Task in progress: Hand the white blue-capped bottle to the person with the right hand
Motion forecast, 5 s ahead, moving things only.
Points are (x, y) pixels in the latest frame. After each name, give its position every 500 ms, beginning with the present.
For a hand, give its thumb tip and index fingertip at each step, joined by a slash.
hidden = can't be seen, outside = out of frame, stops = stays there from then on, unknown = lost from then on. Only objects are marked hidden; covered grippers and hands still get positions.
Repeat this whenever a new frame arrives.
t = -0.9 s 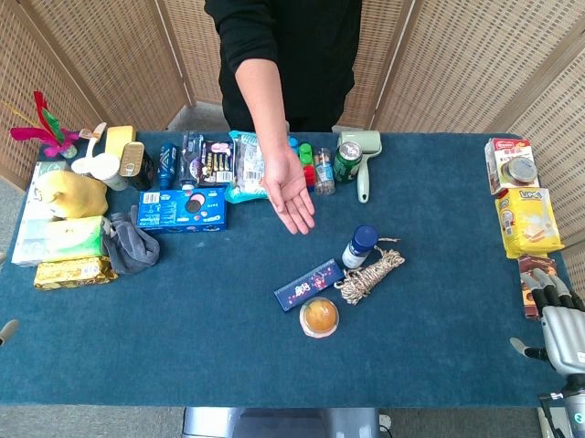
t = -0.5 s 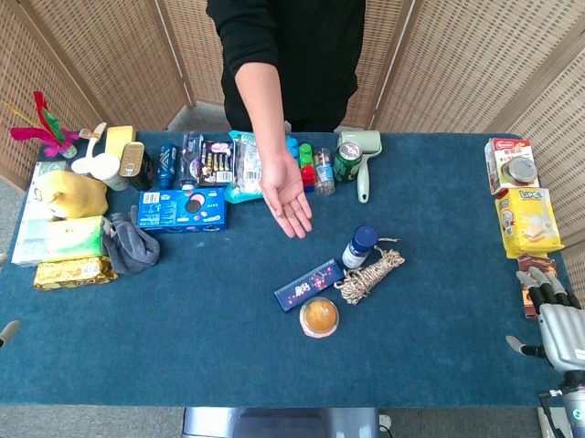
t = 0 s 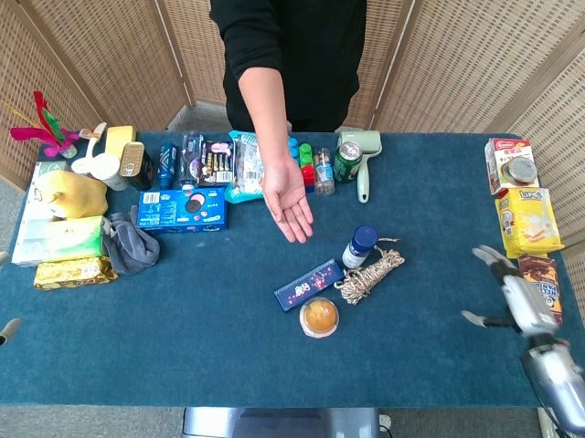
white bottle with blue cap: (360, 246) (360, 246) (360, 246) (360, 247) (368, 255) (396, 251) (402, 222) (360, 188) (331, 184) (320, 197) (313, 201)
bundle of braided rope: (369, 275) (369, 275) (369, 275) (369, 275) (376, 284) (384, 292) stops
right robot hand: (462, 312)/(473, 250) (409, 293)/(418, 234) (370, 282)/(376, 224) (348, 271)/(351, 224) (350, 263)/(355, 238) (374, 248)/(384, 235) (376, 216)/(388, 203) (331, 182)/(342, 168) (299, 182)/(309, 156) (305, 183)/(320, 132) (327, 167)/(350, 95)
left robot hand: (20, 319)/(7, 253) (19, 315)/(6, 249) (17, 313)/(3, 246) (11, 311)/(0, 245) (10, 310)/(0, 245) (14, 312)/(0, 246) (14, 314)/(0, 247) (9, 313)/(0, 247) stops
person's hand: (279, 220)/(292, 242) (277, 223)/(292, 244) (275, 226)/(291, 246) (272, 228)/(290, 248) (274, 230)/(293, 249) (278, 231)/(297, 249) (283, 231)/(302, 249) (295, 228)/(317, 245) (303, 224)/(325, 238) (300, 223)/(322, 234) (294, 224)/(315, 236)

